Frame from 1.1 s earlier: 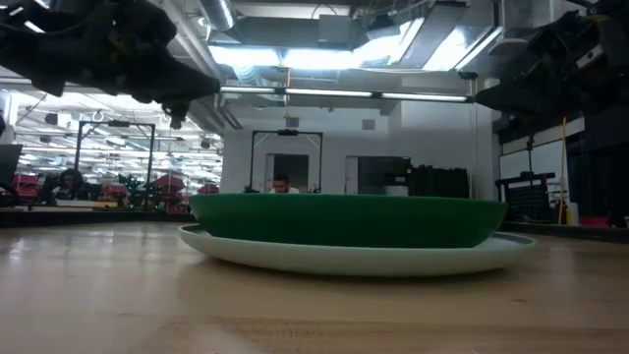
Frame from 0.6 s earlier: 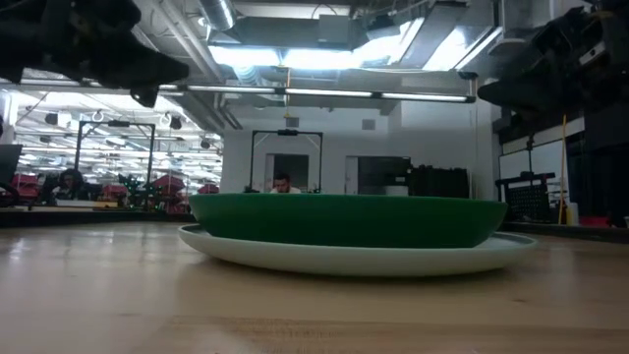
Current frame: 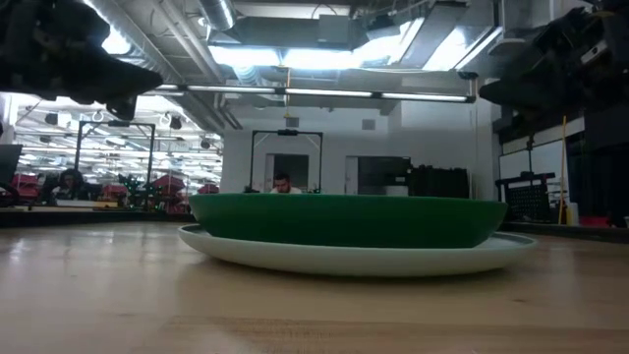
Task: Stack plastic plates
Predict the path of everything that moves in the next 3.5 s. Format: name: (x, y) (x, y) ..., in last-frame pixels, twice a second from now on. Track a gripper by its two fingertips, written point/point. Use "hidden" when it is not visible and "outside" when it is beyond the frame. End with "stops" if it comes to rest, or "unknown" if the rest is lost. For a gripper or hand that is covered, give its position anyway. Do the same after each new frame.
robot's right gripper: (481, 82)/(480, 82) (496, 90)/(495, 90) (508, 79)/(508, 79) stops

